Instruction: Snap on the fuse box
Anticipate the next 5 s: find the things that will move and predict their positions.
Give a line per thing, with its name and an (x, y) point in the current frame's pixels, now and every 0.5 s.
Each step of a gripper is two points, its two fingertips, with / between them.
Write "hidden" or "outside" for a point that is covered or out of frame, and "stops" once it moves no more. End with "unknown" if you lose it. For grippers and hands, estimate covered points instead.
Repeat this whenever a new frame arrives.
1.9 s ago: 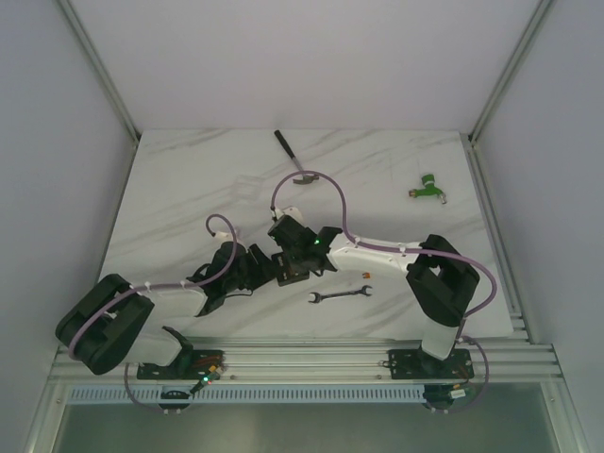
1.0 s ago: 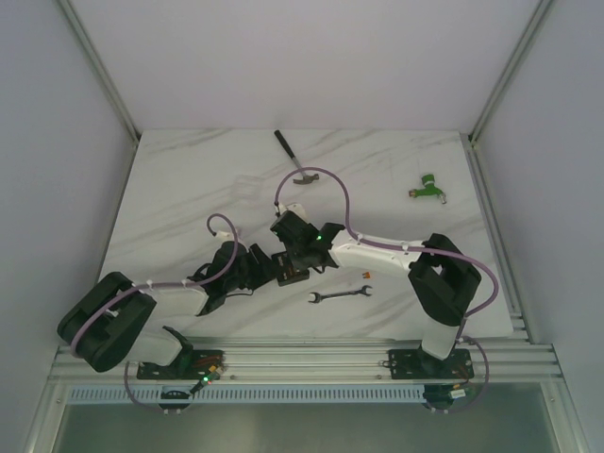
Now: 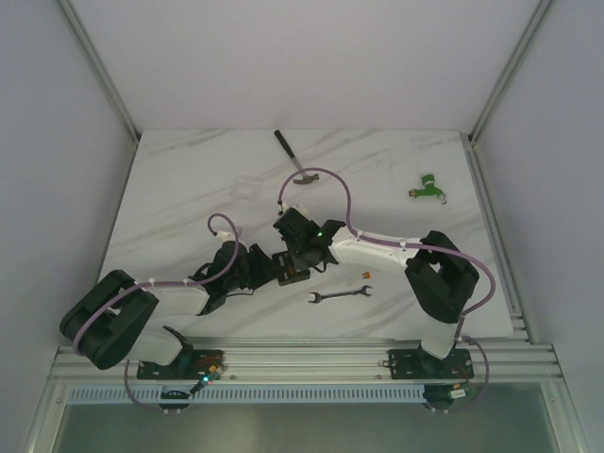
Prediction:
right gripper: (294, 268)/(299, 267) (295, 269)/(300, 268) (295, 269)/(300, 268) (297, 271)/(302, 270) (298, 273)/(303, 272) (299, 273)/(304, 272) (299, 274)/(304, 273) (298, 272)/(304, 271) (299, 269)/(307, 268) (300, 269)/(308, 268) (315, 272)/(325, 271)

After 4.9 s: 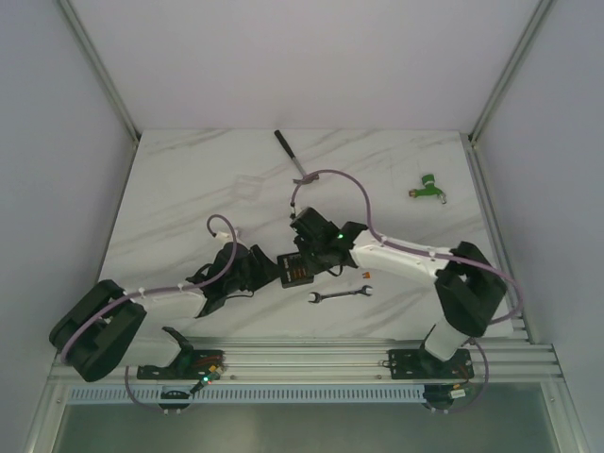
orange blade fuse: (366, 275) hidden hidden hidden (343, 267) (344, 267) (344, 267) (343, 267) (341, 267) stops
right gripper: (307, 271)/(316, 270) (357, 276)/(371, 276) (356, 276)/(369, 276) (344, 272)/(357, 270) (332, 266)/(347, 263) (332, 264)/(347, 263) (332, 264)/(348, 265) (331, 265)/(346, 267) (329, 264)/(343, 266) stops

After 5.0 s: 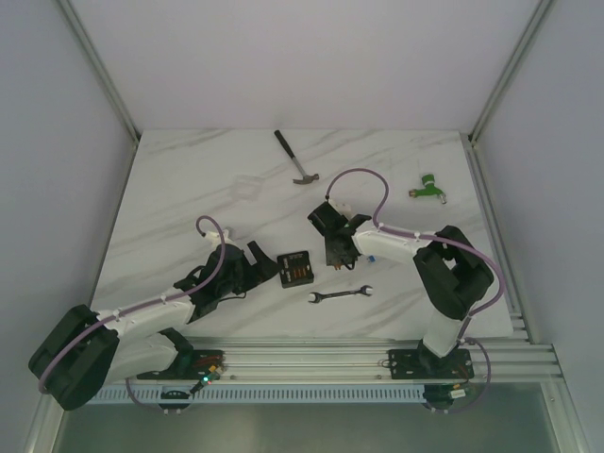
orange blade fuse: (337, 267) hidden (315, 243) hidden hidden hidden hidden (301, 253) (308, 262) (309, 266) hidden
left gripper: (276, 261)/(279, 268) (288, 259)/(291, 270) (307, 251)/(307, 260) (313, 244)/(312, 249) (309, 242)/(308, 247) (305, 240)/(304, 244) (303, 244)/(302, 249) (303, 253)/(301, 257) (310, 262)/(309, 267) (311, 271)/(312, 278) (291, 260)/(286, 273)
right gripper: (331, 265)/(341, 266) (324, 254)/(331, 255) (316, 244)/(321, 247) (309, 239)/(313, 244) (304, 237)/(309, 245) (302, 236)/(309, 246) (306, 237)/(309, 250) (315, 240)/(310, 256) (310, 257)/(310, 266) (308, 264)/(310, 269) (304, 255)/(308, 259)

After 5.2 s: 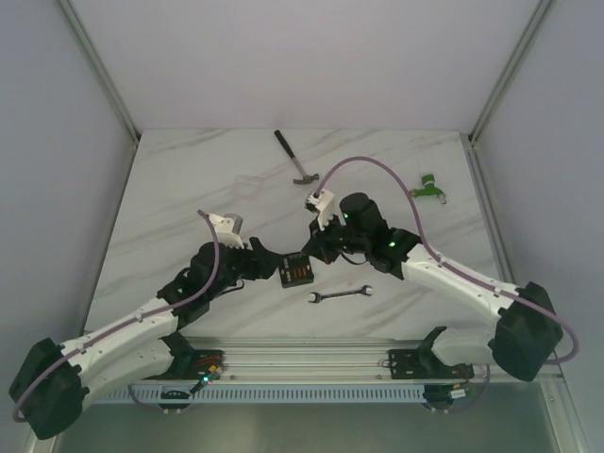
left gripper: (281, 256)/(275, 270) (279, 260)/(280, 275) (284, 260)/(286, 275) stops
right gripper: (302, 250)/(307, 254) (302, 259)/(307, 260) (299, 263)/(305, 263) stops

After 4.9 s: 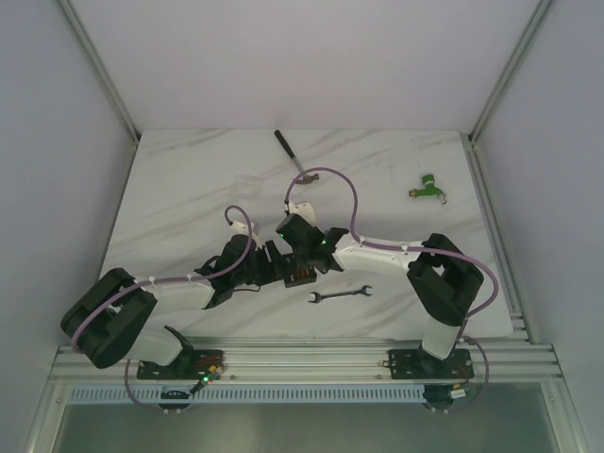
black fuse box: (298, 269) (299, 269) (299, 269) (301, 270) (305, 272) (309, 273) (312, 275) stops
orange blade fuse: (304, 270) (305, 270) (306, 271) (307, 271) (312, 273) (316, 275) (319, 276) stops
left gripper: (285, 260)/(287, 275) (285, 260)/(287, 275) (285, 260)/(287, 275) (285, 261)/(288, 275) (286, 264)/(289, 275) (287, 266)/(291, 275) (291, 266)/(294, 275) (298, 262)/(301, 275) (298, 263)/(300, 275) stops
right gripper: (301, 267)/(307, 267) (301, 267)/(307, 267) (303, 267)/(308, 267) (305, 268)/(311, 267) (309, 269)/(315, 268) (312, 270)/(319, 269) (314, 269)/(321, 268) stops

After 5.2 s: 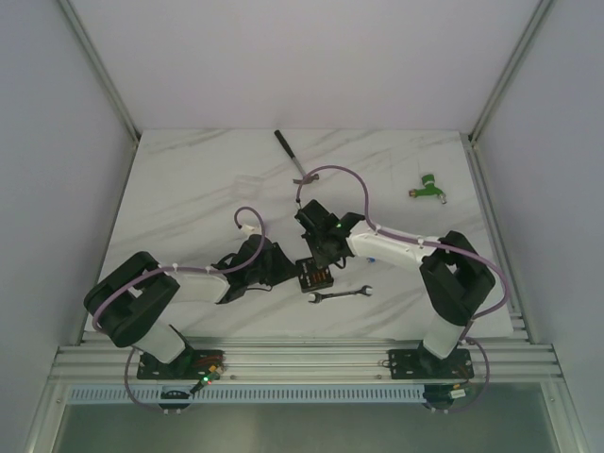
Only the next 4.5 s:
left gripper: (296, 267)/(298, 274) (295, 269)/(297, 274) (292, 268)/(292, 274) (287, 266)/(285, 274) (282, 263)/(277, 274) stops
right gripper: (319, 268)/(326, 266) (316, 266)/(322, 265) (323, 264)/(331, 263) (338, 261)/(349, 262) (353, 259)/(367, 260) (356, 258)/(372, 260) (361, 262)/(376, 263) (365, 263)/(379, 264) (367, 261)/(380, 261) (368, 260)/(380, 260)

